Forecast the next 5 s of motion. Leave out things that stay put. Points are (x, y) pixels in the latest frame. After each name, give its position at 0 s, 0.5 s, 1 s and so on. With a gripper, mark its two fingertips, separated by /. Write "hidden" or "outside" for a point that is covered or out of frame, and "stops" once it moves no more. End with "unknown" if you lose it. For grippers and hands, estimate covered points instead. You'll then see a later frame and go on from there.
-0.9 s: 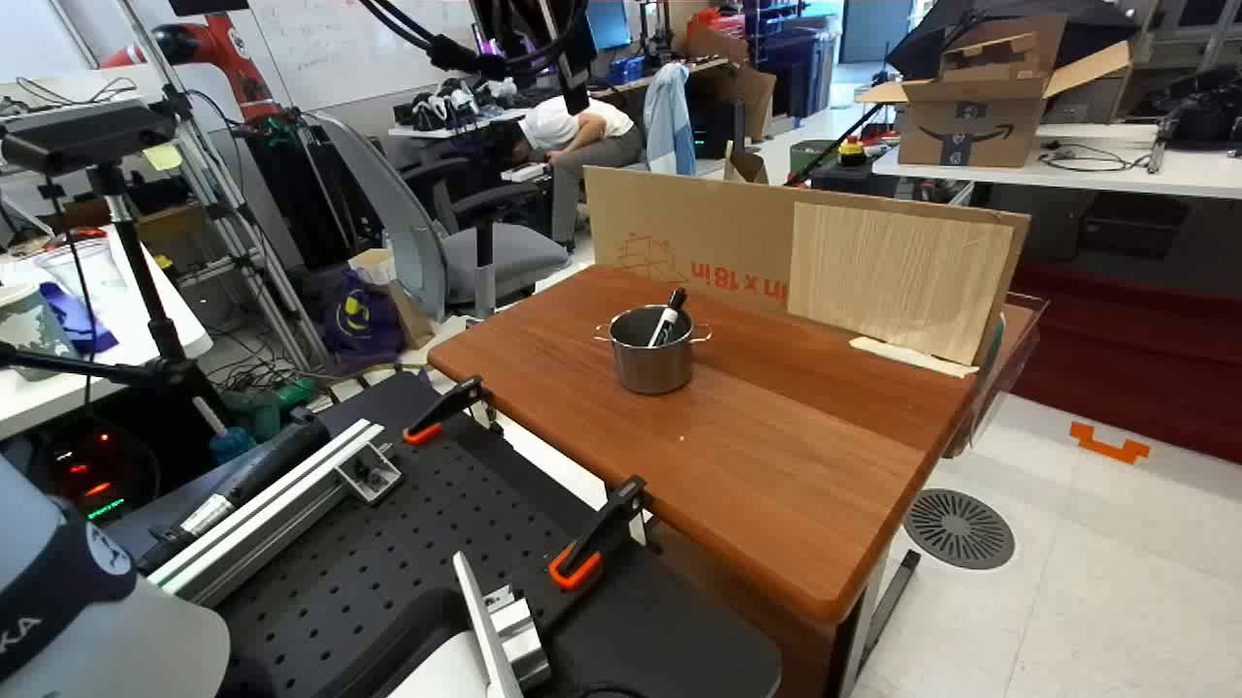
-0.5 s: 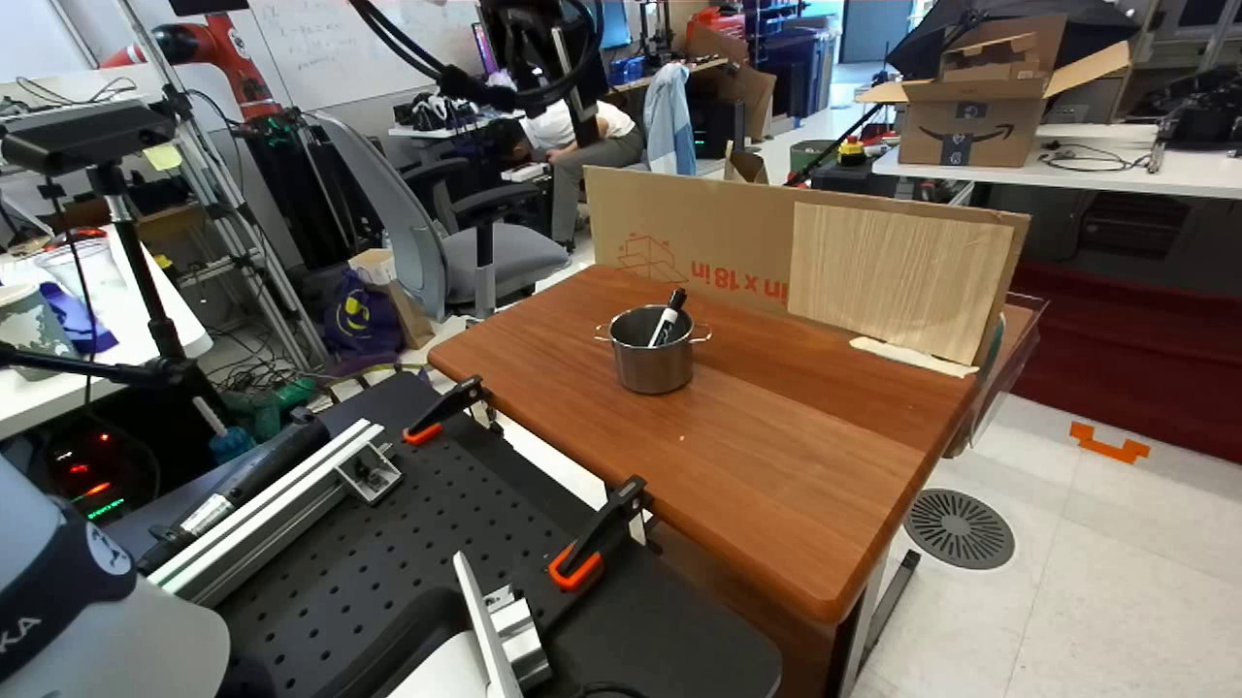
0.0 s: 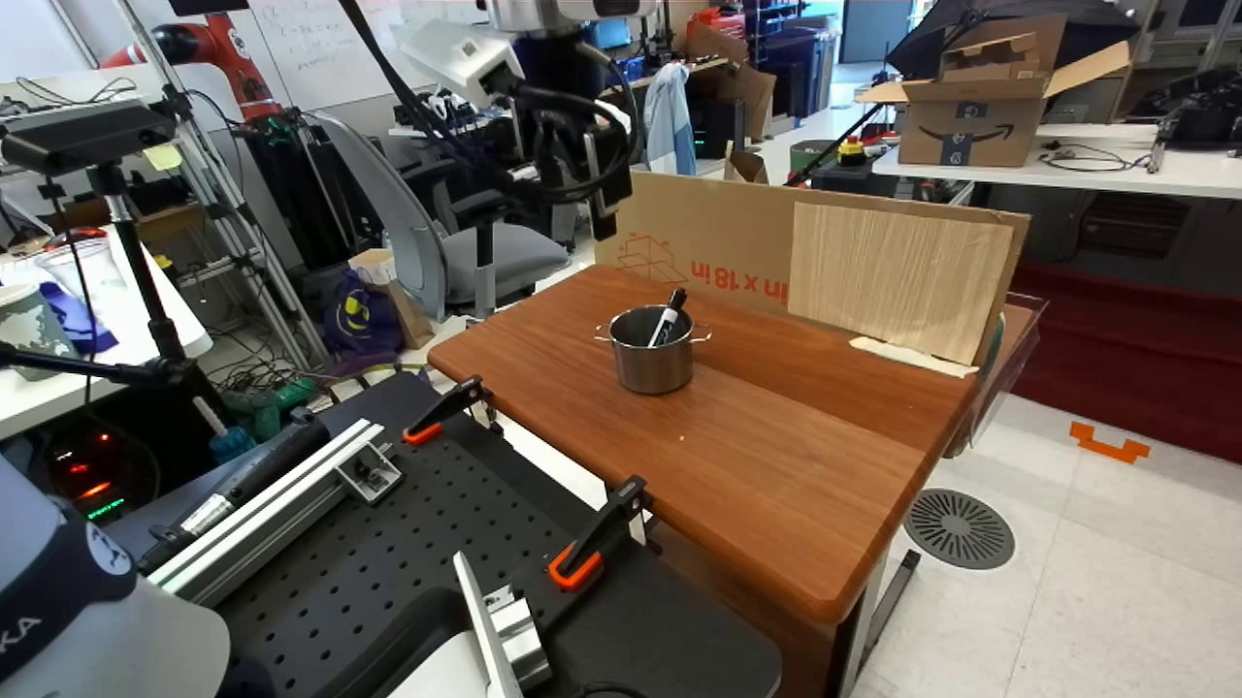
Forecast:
black and white marker: (662, 330) (662, 330) (662, 330) (663, 327) (666, 321) (669, 314) (690, 311) (737, 314) (784, 316) (778, 347) (772, 377)
robot gripper: (605, 237)/(545, 221) (644, 264)/(585, 237) (667, 293)/(609, 268) (682, 310)/(631, 288) (686, 302)/(650, 286) (690, 294)/(670, 284) (714, 287)/(701, 281) (766, 282)/(751, 275) (819, 277)/(801, 269) (817, 319)/(801, 310) (815, 360)/(800, 351)

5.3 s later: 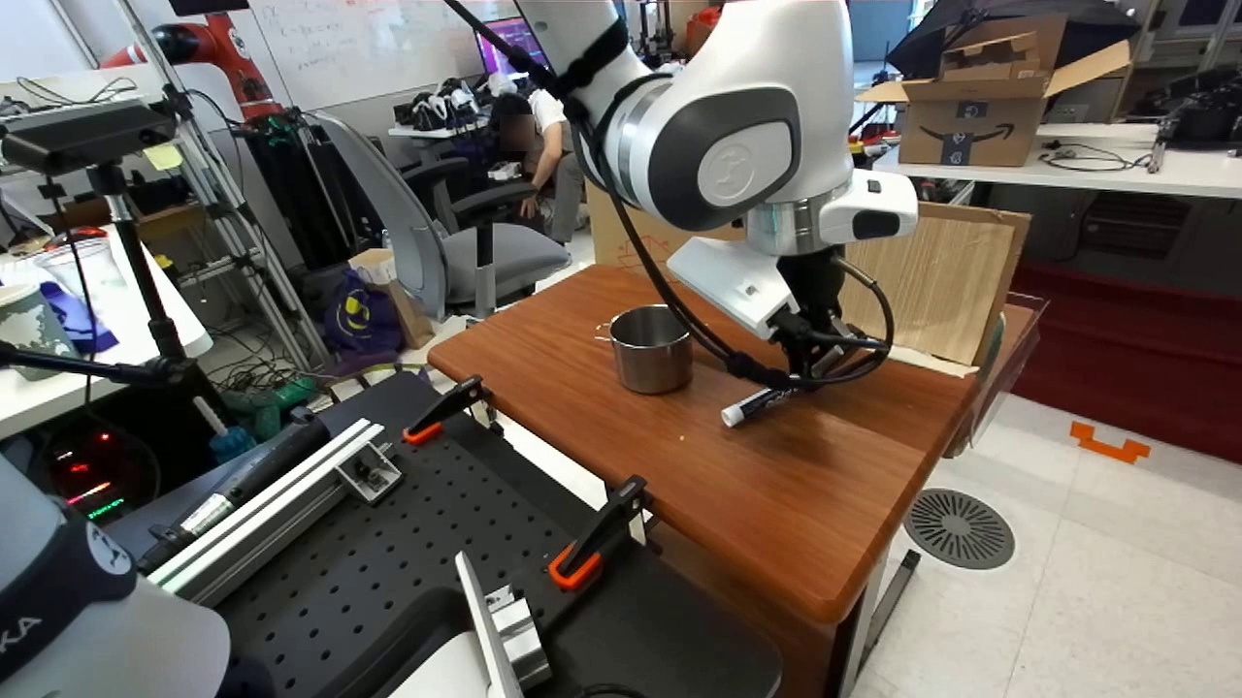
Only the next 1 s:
robot gripper: (813, 388)/(800, 378) (825, 394)/(791, 369) (837, 401)/(783, 360)

